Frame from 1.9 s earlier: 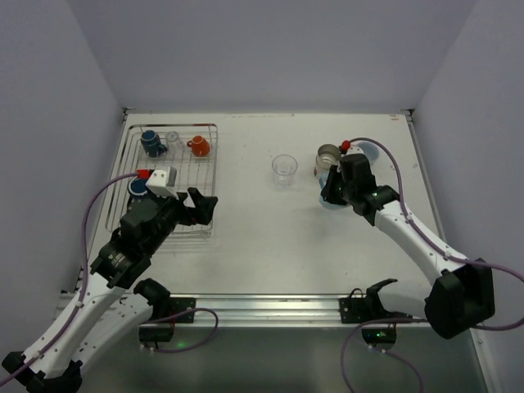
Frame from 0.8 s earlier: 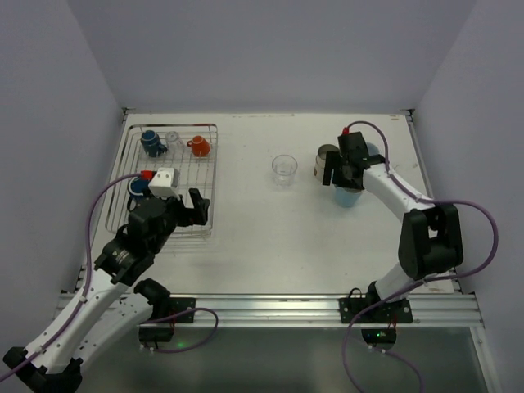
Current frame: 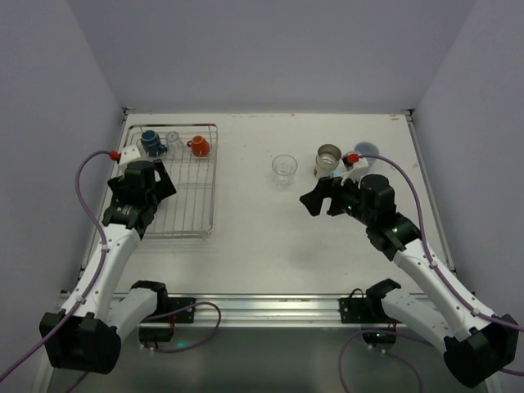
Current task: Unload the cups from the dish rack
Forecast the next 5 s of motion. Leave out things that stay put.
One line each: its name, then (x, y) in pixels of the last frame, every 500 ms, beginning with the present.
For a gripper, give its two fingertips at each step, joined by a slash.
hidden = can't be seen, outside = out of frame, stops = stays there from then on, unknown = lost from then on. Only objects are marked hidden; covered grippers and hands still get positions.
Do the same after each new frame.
large dark blue mug: hidden (145, 194) (145, 194) (145, 194) (153, 196) (173, 187) (203, 181) (218, 183) (230, 189) (277, 198) (300, 199)
robot's left gripper: (136, 196)/(164, 183) (131, 191)/(158, 179) (127, 191)/(154, 179) (130, 193)/(156, 182) (138, 195)/(161, 184) (156, 185)/(178, 175) (190, 180)/(204, 176) (217, 181)/(222, 179) (216, 185)/(222, 186) (186, 182)/(209, 186) (178, 190)/(204, 193)
robot's right gripper: (301, 197)/(324, 192) (295, 200)/(316, 192) (293, 202)/(313, 193) (294, 202)/(314, 193) (295, 201)/(316, 193) (267, 210)/(282, 200) (236, 204)/(246, 195) (224, 186)/(227, 182) (226, 195)/(226, 195) (269, 196)/(270, 196) (288, 201)/(289, 201)

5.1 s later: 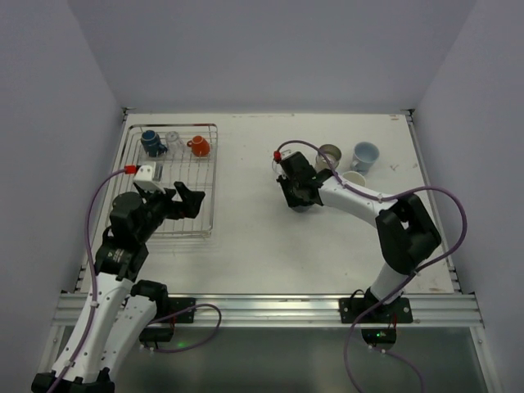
small clear glass: (174, 142) (174, 142) (174, 142) (174, 142) (174, 141) (175, 138) (175, 134) (216, 166) (250, 190) (255, 189) (265, 192)
robot's left gripper: (177, 191)/(203, 192) (176, 193)/(203, 191) (165, 161)/(191, 152) (161, 137)/(184, 129) (164, 141)/(182, 135) (168, 141)/(180, 137) (165, 131)/(176, 125) (214, 170)/(222, 167) (243, 191)/(247, 189) (247, 191)/(250, 190) (211, 174)/(232, 176)
robot's right gripper: (290, 201)/(291, 201) (283, 202)/(300, 196) (287, 197)/(303, 191) (282, 199)/(296, 193) (281, 199)/(295, 193) (280, 199)/(295, 193) (277, 198)/(291, 192) (264, 202)/(277, 196) (256, 203)/(262, 199) (253, 199)/(253, 199) (262, 198)/(263, 198)

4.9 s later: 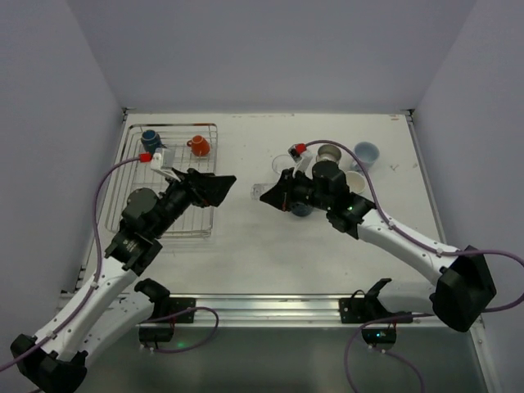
small clear glass: (265, 192) hidden hidden hidden (267, 203) stops
small orange cup: (199, 146) (199, 146) (199, 146) (199, 146) (199, 146) (199, 146) (200, 146) (201, 144) (198, 138) (209, 148) (228, 171)
robot's left gripper: (215, 174)/(234, 176) (167, 186)/(197, 185) (163, 190)/(194, 189) (175, 175)/(205, 173) (184, 137)/(204, 130) (186, 133)/(205, 129) (193, 141)/(211, 139) (196, 140)/(209, 140) (193, 134)/(205, 133) (188, 123)/(202, 120) (223, 170)/(231, 168)
robot's right gripper: (262, 197)/(262, 197) (259, 206)/(260, 205) (257, 210)/(263, 206) (255, 203)/(271, 193) (275, 218)/(290, 209) (275, 213)/(289, 205) (275, 213)/(289, 204) (274, 214)/(288, 206) (273, 214)/(287, 206) (261, 211)/(275, 203) (240, 201)/(253, 192)

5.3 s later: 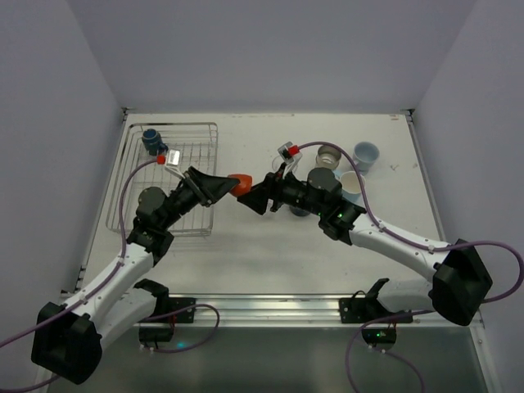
small orange cup: (240, 185) (247, 188) (260, 203) (281, 238) stops
robot's left gripper: (234, 181)/(238, 179) (240, 183)/(241, 182) (233, 186)/(244, 185) (175, 187)/(203, 186) (160, 200)/(191, 198) (164, 198)/(195, 196) (167, 168)/(195, 160) (146, 147)/(171, 136) (139, 141)/(163, 131) (147, 142)/(162, 136) (148, 139)/(164, 132)
robot's right gripper: (238, 198)/(249, 190) (236, 195)/(239, 191) (251, 207)/(252, 206) (278, 252)/(280, 251) (271, 245)/(274, 244) (260, 245)/(278, 234) (264, 228)/(284, 216) (271, 227)/(290, 215) (270, 228)/(289, 215) (269, 227)/(289, 214) (267, 223)/(287, 211)

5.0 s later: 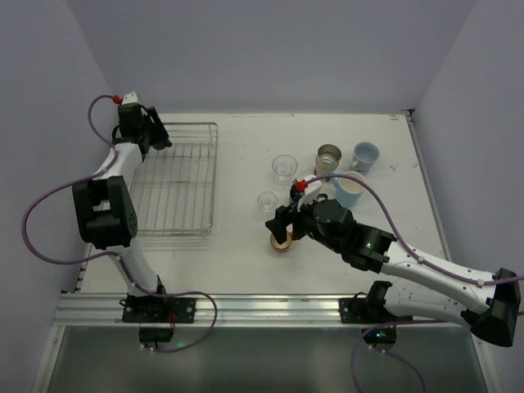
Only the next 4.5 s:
small dark blue ribbed mug: (157, 138) (195, 141) (226, 162) (255, 185) (268, 197) (275, 201) (291, 212) (321, 237) stops
robot's left gripper: (148, 137)/(164, 130) (177, 135)/(191, 128) (235, 176)/(240, 175) (251, 182)/(252, 187) (266, 193)/(265, 199) (269, 199)/(269, 209) (245, 180)/(257, 196) (193, 198)/(220, 205) (189, 200)/(218, 207) (186, 200)/(216, 206)
robot's right gripper: (266, 222)/(287, 210) (257, 214)/(277, 200) (263, 189)/(277, 182) (267, 196)/(274, 194) (270, 191)/(271, 188) (275, 199)/(275, 198) (281, 203)/(282, 203) (314, 236)/(316, 236) (312, 240)/(315, 240) (297, 226)/(325, 224)

